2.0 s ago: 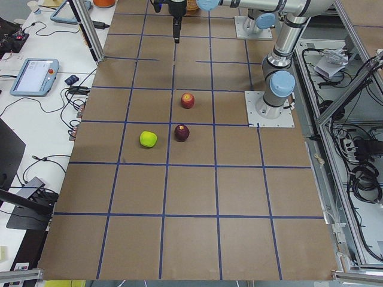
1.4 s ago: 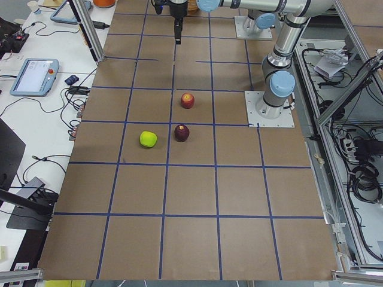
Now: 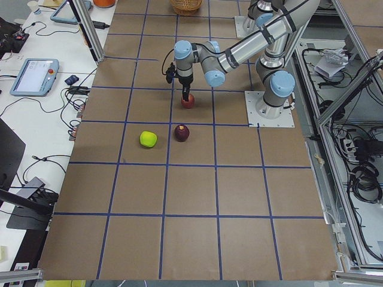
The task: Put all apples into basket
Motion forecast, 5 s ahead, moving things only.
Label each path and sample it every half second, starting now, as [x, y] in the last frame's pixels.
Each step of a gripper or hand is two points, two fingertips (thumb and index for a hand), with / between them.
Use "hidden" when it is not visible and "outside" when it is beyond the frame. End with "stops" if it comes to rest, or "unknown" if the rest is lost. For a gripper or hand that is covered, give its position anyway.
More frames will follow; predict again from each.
red-yellow apple: [188, 100] [186, 99] [185, 98] [179, 78] [172, 53] stops
person's hand: outside outside outside outside [12, 10]/[12, 15] [21, 17]/[24, 20] stops
robot's left gripper: [187, 101]/[189, 89] [187, 105]/[188, 93] [185, 105]/[186, 95] [178, 85]/[177, 76] [173, 58]/[172, 49] [173, 57]/[172, 49] [169, 60]/[168, 50] [165, 79]/[167, 67] [172, 119]/[175, 105] [182, 138]/[184, 123] [183, 139]/[185, 124]
robot's right gripper: outside outside outside outside outside outside [182, 6]/outside [177, 23]/[178, 15] [168, 38]/[170, 30] [167, 54]/[169, 46] [170, 61]/[171, 52]

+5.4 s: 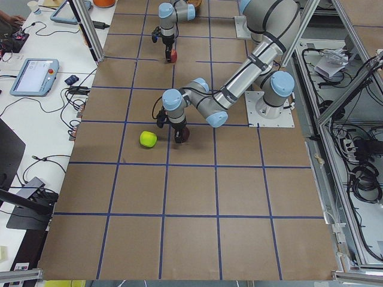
red-yellow apple: [172, 56] [168, 39] hidden hidden hidden hidden hidden hidden hidden hidden hidden
dark red apple: [182, 133] [181, 130] [176, 97] [170, 59] stops
robot's left gripper: [181, 141]/[183, 127] [180, 135]/[182, 122] [170, 93]/[171, 81] [170, 63]/[169, 53] [171, 61]/[170, 52] [170, 60]/[169, 50] [163, 69]/[164, 57] [151, 108]/[155, 93] [142, 133]/[148, 117] [142, 143]/[147, 127] [145, 146]/[150, 130]
robot's right gripper: [169, 61]/[171, 53] [166, 43]/[167, 35] [170, 3]/outside outside outside outside outside [170, 11]/[172, 3] [161, 36]/[163, 27] [164, 51]/[166, 42] [167, 60]/[169, 51]

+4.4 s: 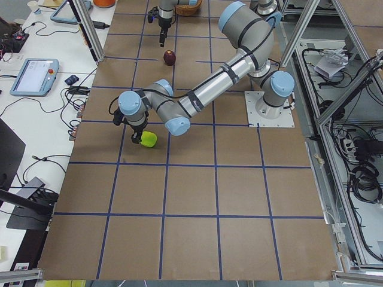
dark red apple: [170, 58] [170, 58] [168, 44] [166, 28] [164, 17] hidden hidden hidden hidden hidden hidden
green apple: [148, 139] [148, 139] [151, 122] [154, 103] [157, 86] [162, 73] [166, 60] [169, 54] stops
robot's left gripper: [141, 141]/[146, 125] [145, 146]/[149, 130] [147, 143]/[151, 130] [151, 117]/[154, 104] [158, 82]/[158, 71] [161, 56]/[159, 47] [168, 54]/[168, 46] [165, 56]/[165, 45] [159, 56]/[161, 45] [163, 54]/[164, 42] [168, 51]/[169, 39]
robot's right gripper: [163, 48]/[166, 40] [166, 59]/[168, 50] [168, 63]/[170, 55] [163, 46]/[165, 39] [165, 10]/[167, 3] outside outside outside [171, 6]/outside [163, 35]/[166, 27] [165, 53]/[168, 45]

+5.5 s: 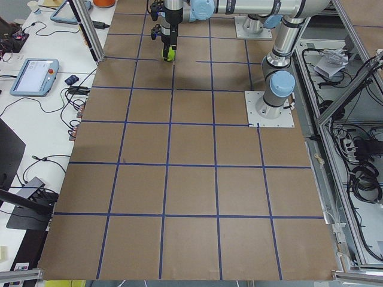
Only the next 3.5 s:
green apple: [169, 54] [166, 32] hidden hidden hidden hidden [184, 4] [184, 4]
robot's right gripper: [166, 60]/[168, 52] [163, 49]/[165, 41] [167, 13]/[168, 6] [181, 1]/outside outside outside outside outside

